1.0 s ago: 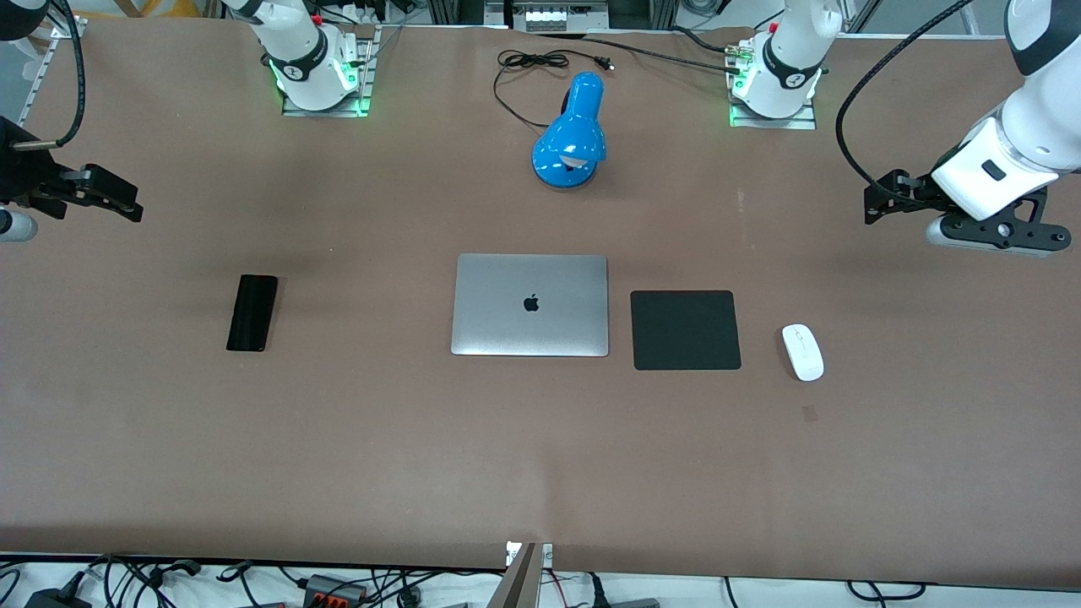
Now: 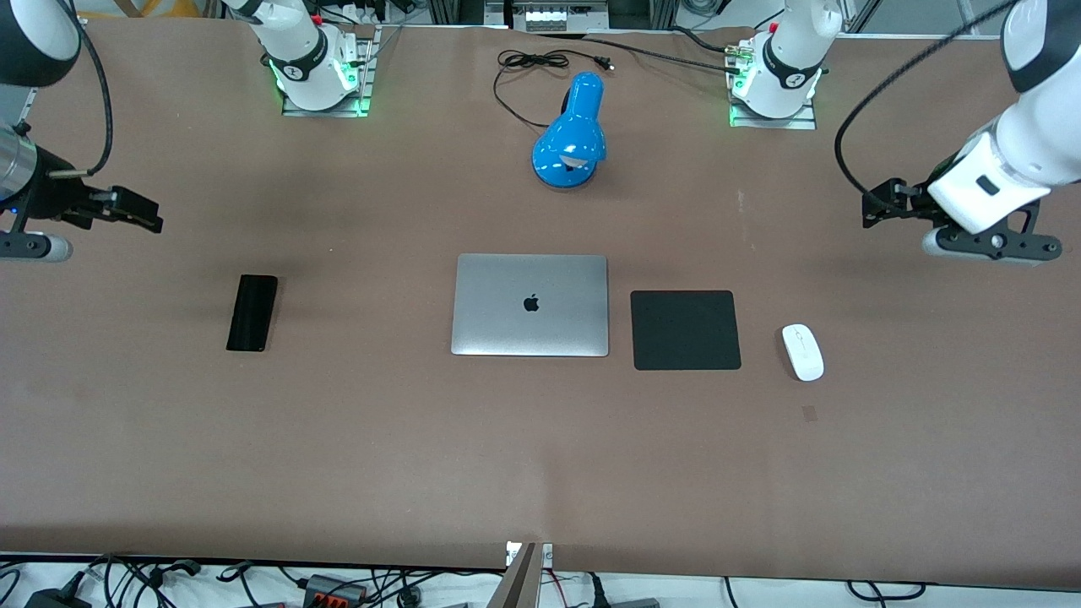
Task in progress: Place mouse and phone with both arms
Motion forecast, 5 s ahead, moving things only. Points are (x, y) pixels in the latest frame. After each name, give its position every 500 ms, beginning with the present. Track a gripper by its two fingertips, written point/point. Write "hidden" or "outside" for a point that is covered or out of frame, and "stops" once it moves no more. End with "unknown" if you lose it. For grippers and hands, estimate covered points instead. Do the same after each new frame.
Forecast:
white computer mouse: (802, 351) (802, 351) (802, 351) (802, 351) (802, 351) (788, 346) (725, 329) (684, 323) stops
robot's left gripper: (867, 222)/(932, 228) (850, 271)/(907, 275) (804, 347)/(852, 347) (784, 350)/(827, 348) (784, 356)/(815, 355) (782, 352)/(812, 351) (691, 323)/(721, 322) (672, 330)/(701, 329) (669, 328)/(707, 327) (671, 336)/(716, 335) (716, 318)/(770, 317)
robot's right gripper: (93, 224)/(157, 227) (120, 273)/(174, 279) (165, 315)/(212, 322) (209, 316)/(252, 322) (227, 319)/(268, 324) stops

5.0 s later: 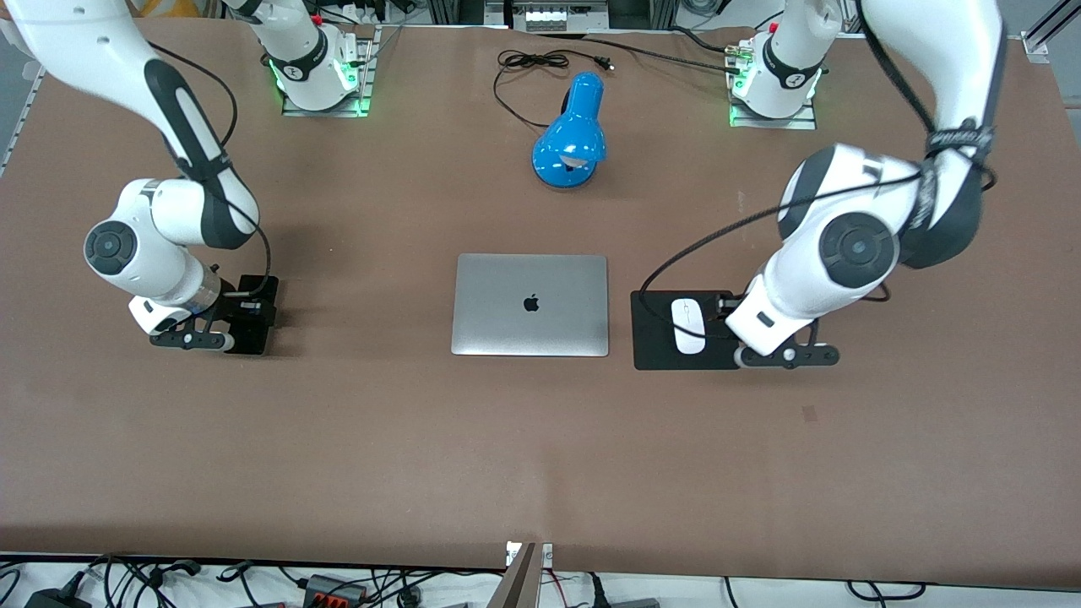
black phone: (252, 314) (316, 316) (390, 311) (403, 311) stops
robot's left gripper: (718, 316)/(773, 314) (802, 266)/(867, 265) (873, 238)/(937, 238) (892, 204)/(959, 204) (878, 200)/(947, 202) (878, 200)/(947, 202) (879, 199)/(948, 201) (866, 194)/(932, 198) stops
robot's right gripper: (234, 320)/(269, 321) (298, 321)/(333, 323) (373, 314)/(407, 318) (391, 312)/(425, 317) (391, 313)/(424, 317) (387, 314)/(425, 318) (300, 317)/(348, 324) (136, 258)/(197, 268) (57, 218)/(124, 234) (76, 215)/(144, 228) (74, 219)/(142, 228)

